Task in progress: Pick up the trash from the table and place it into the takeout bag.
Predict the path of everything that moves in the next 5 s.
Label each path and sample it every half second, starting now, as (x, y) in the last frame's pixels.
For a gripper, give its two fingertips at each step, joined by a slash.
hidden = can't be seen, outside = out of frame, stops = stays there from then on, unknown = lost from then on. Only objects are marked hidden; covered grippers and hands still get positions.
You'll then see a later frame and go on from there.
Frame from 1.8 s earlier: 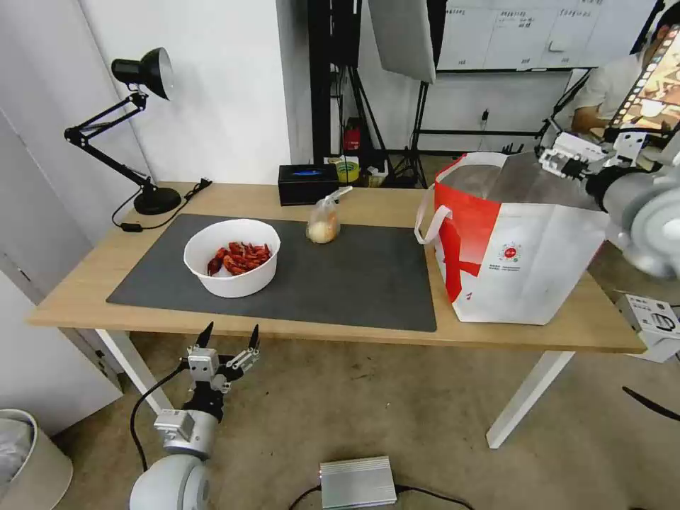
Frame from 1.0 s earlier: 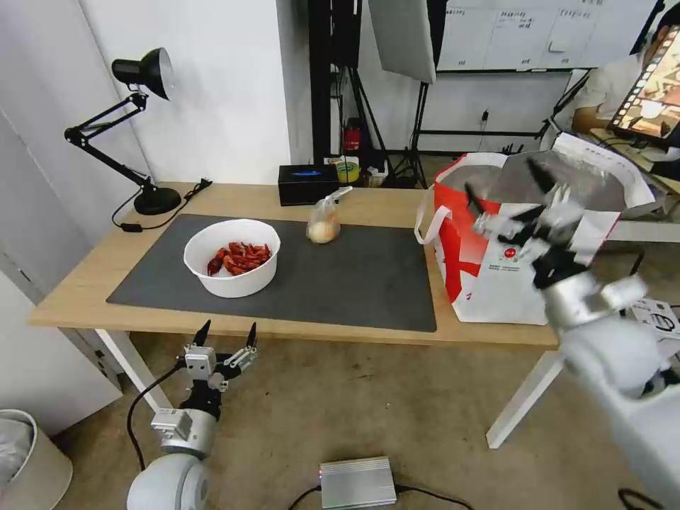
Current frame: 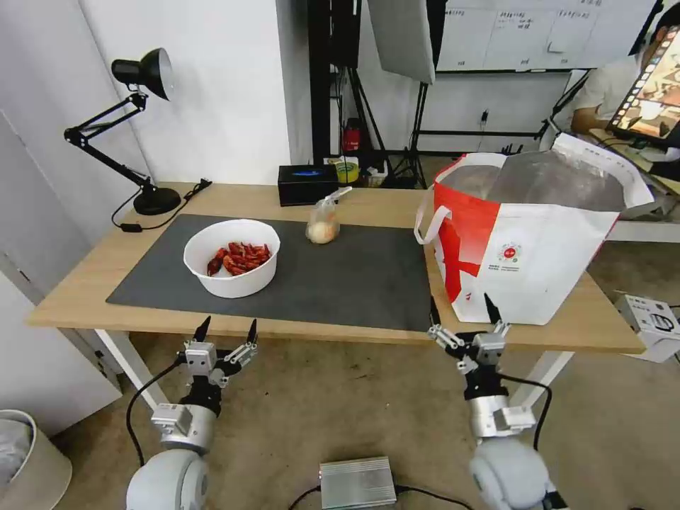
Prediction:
robot's left gripper: (208, 319)/(256, 321) (213, 319)/(261, 322) (213, 320)/(260, 323) (213, 322)/(260, 325) (207, 327)/(255, 328) (206, 327)/(254, 328) (206, 329)/(254, 329) (205, 329)/(253, 330) (205, 332)/(252, 332) (205, 335)/(253, 335) (210, 338)/(257, 338)
robot's right gripper: (484, 297)/(432, 301) (467, 315)/(417, 318) (463, 315)/(414, 318) (449, 303)/(401, 308) (414, 272)/(371, 280) (377, 234)/(341, 243) (365, 208)/(330, 213) (362, 204)/(327, 206) (356, 208)/(320, 209) (349, 209)/(314, 209) (348, 218)/(314, 220)

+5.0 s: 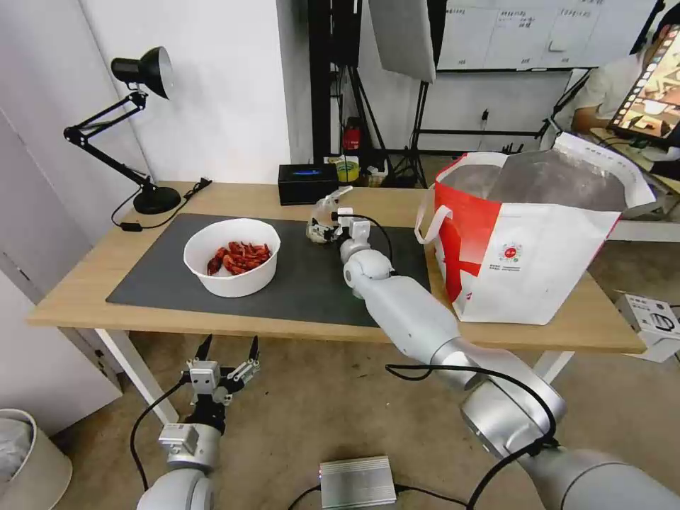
clear plastic bag with bun: (324, 220) (323, 219) (330, 219) (333, 223) (322, 211) (331, 192) (359, 184) (399, 199) (453, 177) (582, 102) (598, 100)
robot's right gripper: (348, 218)/(314, 220) (346, 220)/(319, 222) (340, 223)/(330, 224) (335, 229)/(335, 229) (324, 215)/(324, 215) (334, 194)/(334, 194) (365, 187)/(364, 187) (401, 206)/(401, 206) (462, 173)/(461, 173) (579, 107)/(579, 108) (593, 106)/(593, 106)

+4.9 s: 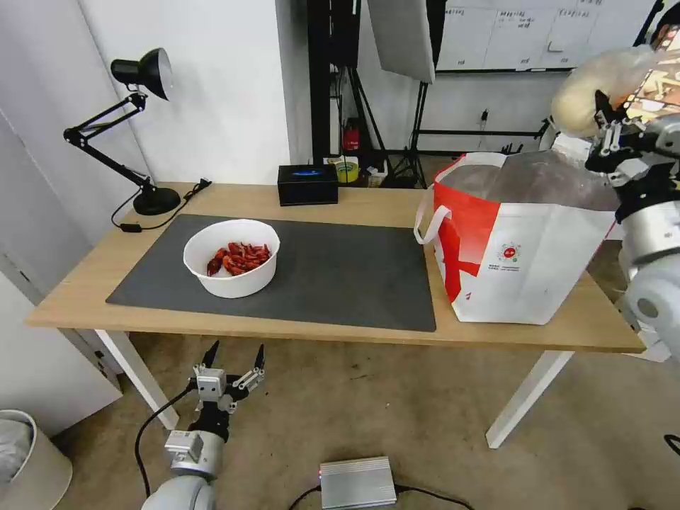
clear plastic bag with bun: (602, 92) (586, 123) (573, 163) (557, 185) hidden hidden hidden hidden hidden hidden hidden
robot's left gripper: (216, 344)/(263, 346) (212, 343)/(259, 345) (212, 335)/(259, 337) (208, 337)/(255, 339) (209, 337)/(256, 339) (207, 339)/(253, 340) (208, 339)/(254, 340) (206, 338)/(253, 339) (202, 338)/(249, 339) (202, 334)/(249, 336) (210, 326)/(257, 328)
robot's right gripper: (601, 96)/(601, 96) (569, 140)/(568, 140) (568, 170)/(568, 170) (569, 181)/(549, 169) (582, 185)/(543, 156) (572, 186)/(541, 149) (573, 172)/(539, 139) (566, 144)/(516, 135) (525, 202)/(468, 211) (508, 281)/(453, 282) (498, 316)/(445, 314)

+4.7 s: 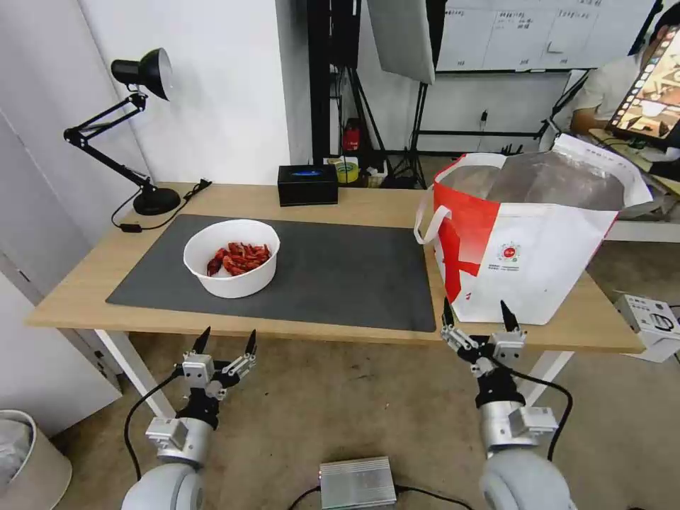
robot's left gripper: (208, 331)/(255, 332) (214, 324)/(261, 327) (216, 324)/(263, 326) (216, 324)/(263, 326) (207, 295)/(255, 299) (173, 247)/(222, 252) (181, 241)/(225, 239) (183, 236)/(223, 231) (178, 246)/(218, 243) (180, 254)/(220, 251) (197, 255)/(220, 254)
robot's right gripper: (501, 303)/(447, 301) (489, 323)/(435, 323) (470, 327)/(417, 331) stops

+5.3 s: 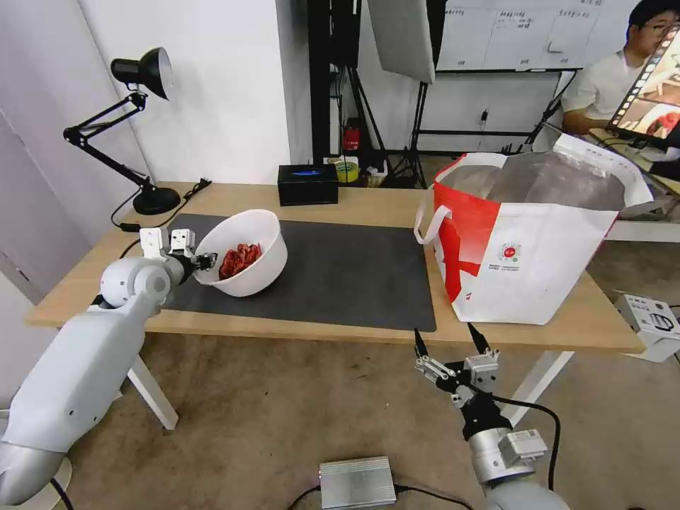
white bowl of crayfish shells: (241, 253) (244, 250) (254, 266) (302, 258) (351, 250) (399, 242) (462, 223) (534, 207) (583, 168) (568, 130) (516, 136)
robot's left gripper: (205, 254)/(215, 254) (212, 252)/(212, 252) (217, 254)/(217, 254) (241, 249)/(241, 249) (292, 237)/(292, 237) (356, 216)/(356, 216) (409, 192)/(409, 192) (463, 182)/(463, 182) (527, 146)/(527, 146) (488, 119)/(488, 119) (446, 131)/(446, 131)

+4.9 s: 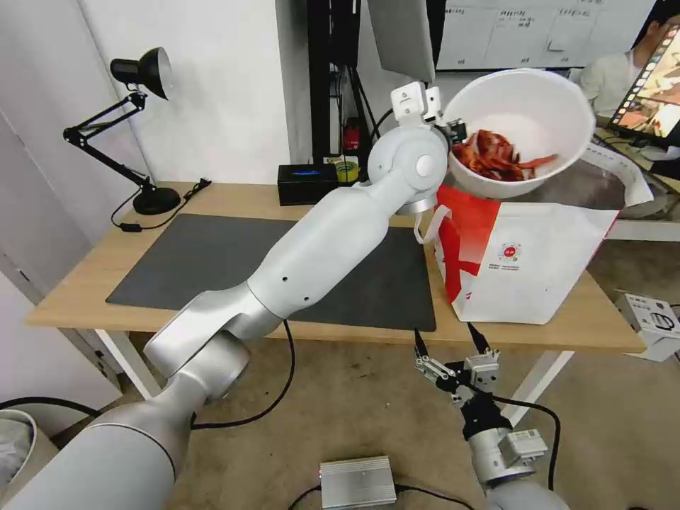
white bowl of crayfish shells: (517, 133) (511, 147) (514, 154) (499, 195) (507, 205) hidden hidden hidden hidden hidden hidden
robot's left gripper: (448, 128)/(448, 128) (448, 140)/(449, 140) (452, 144)/(452, 144) (440, 151)/(467, 148) (429, 156)/(483, 151) (430, 162)/(483, 158) (366, 154)/(412, 164) (251, 197)/(297, 206) (202, 242)/(253, 247) (194, 282)/(249, 286) (199, 299)/(254, 302)

